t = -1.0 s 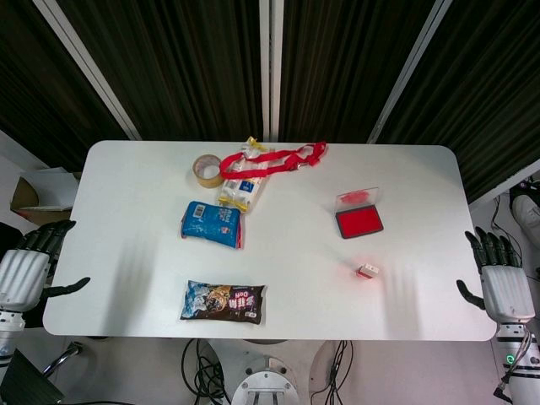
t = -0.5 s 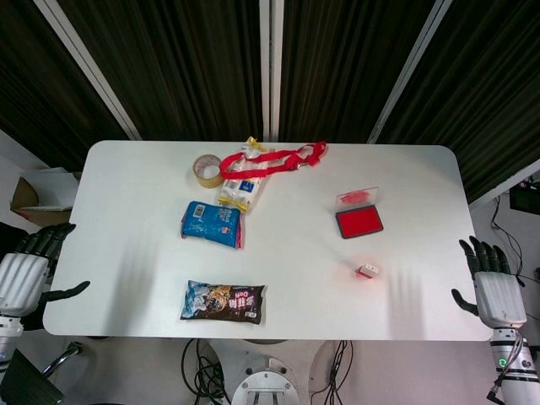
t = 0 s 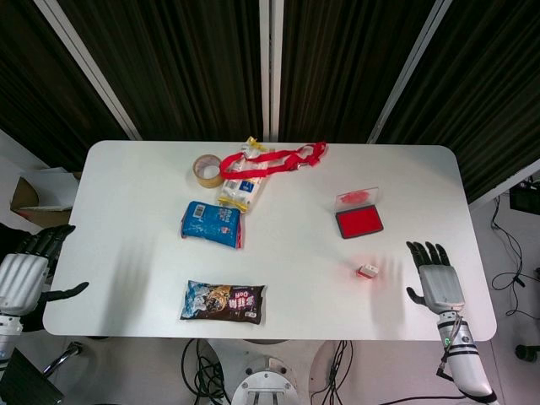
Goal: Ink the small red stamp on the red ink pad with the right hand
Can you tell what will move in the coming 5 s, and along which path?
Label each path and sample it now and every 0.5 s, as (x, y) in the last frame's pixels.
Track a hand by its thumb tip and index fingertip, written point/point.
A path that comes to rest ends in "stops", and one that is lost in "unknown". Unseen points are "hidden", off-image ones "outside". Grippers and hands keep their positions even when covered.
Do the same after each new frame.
small red and white stamp: (367, 271) (367, 271) (367, 271) (367, 273) (366, 274) (366, 273) (372, 260) (371, 230) (364, 222) stops
right robot hand: (408, 288)/(407, 242) (375, 286)/(369, 254) (369, 284)/(364, 262) (366, 283)/(364, 267) (366, 280)/(365, 270) (364, 278)/(364, 270) (370, 265)/(370, 256) (367, 233)/(368, 224) (361, 226)/(361, 217) stops

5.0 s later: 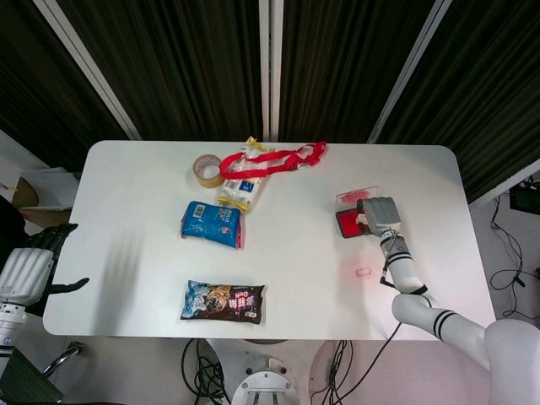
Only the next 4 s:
small red and white stamp: (365, 219) (363, 217) (370, 251) (368, 270) stops
right robot hand: (360, 224)/(360, 213) (358, 221)/(358, 211) (366, 254)/(365, 246) (365, 274)/(364, 266) (364, 275)/(363, 266) (364, 274)/(362, 265) (366, 276)/(360, 263) (385, 277)/(376, 247) (442, 275)/(447, 220)

